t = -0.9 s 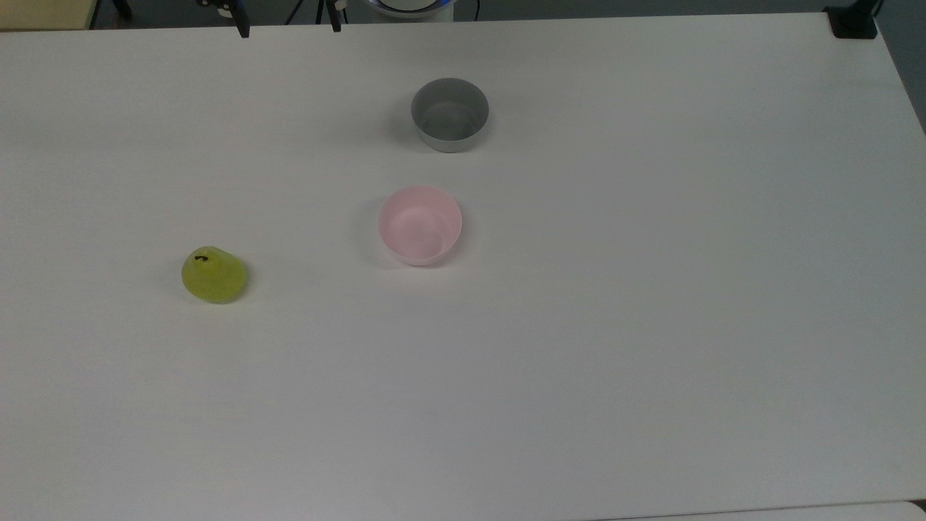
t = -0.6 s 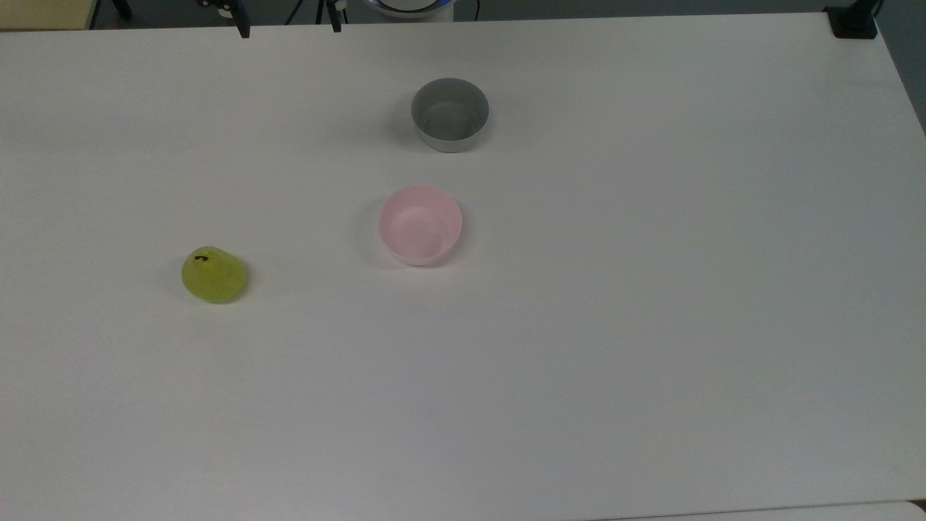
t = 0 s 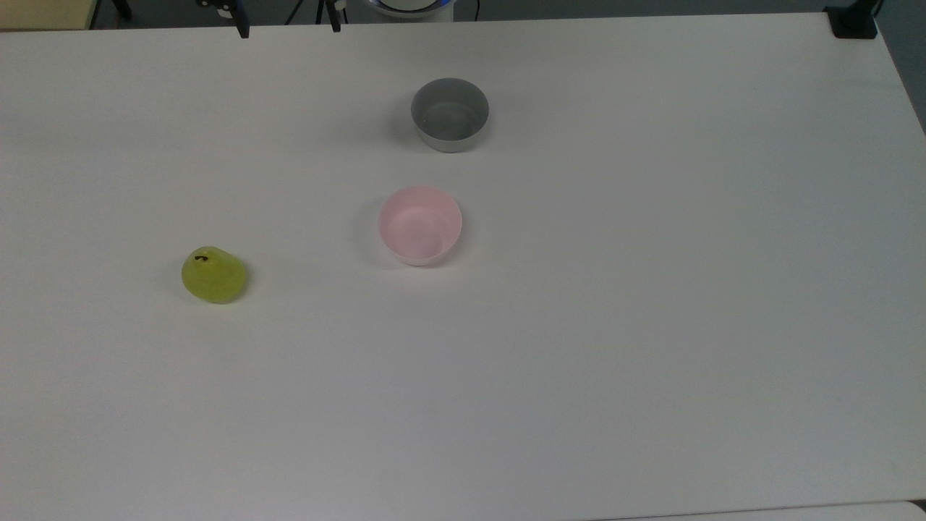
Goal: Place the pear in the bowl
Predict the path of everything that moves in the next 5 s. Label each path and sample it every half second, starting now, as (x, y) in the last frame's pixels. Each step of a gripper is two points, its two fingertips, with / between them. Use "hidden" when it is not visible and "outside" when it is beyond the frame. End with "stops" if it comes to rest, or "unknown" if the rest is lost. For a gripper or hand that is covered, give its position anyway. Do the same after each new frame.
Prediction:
green pear: (216, 275) (216, 275) (216, 275) (216, 275) (216, 275) (214, 276) (213, 276) (211, 231) (256, 133) (316, 75) (384, 119)
black two-finger gripper: (245, 36)/(337, 30) (205, 44)/(296, 23) (145, 117)/(237, 103) (136, 202)/(223, 192) (157, 254)/(238, 244) (176, 272)/(242, 263) (176, 271)/(240, 264) (175, 228)/(242, 221) (218, 130)/(289, 122) (276, 73)/(349, 64) (348, 116)/(414, 106)

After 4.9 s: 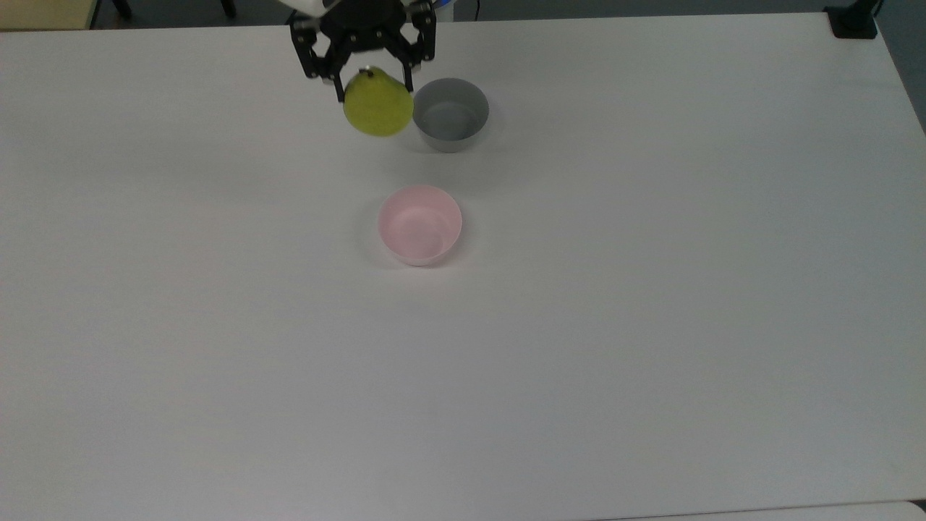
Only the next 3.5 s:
green pear: (378, 103) (403, 171) (431, 217) (427, 227) stops
black two-finger gripper: (342, 100)/(409, 90) (370, 168)/(430, 158) (400, 214)/(457, 204) (398, 226)/(451, 214) (385, 224)/(449, 213) (354, 187)/(428, 180) (295, 98)/(380, 100) (256, 38)/(346, 43)

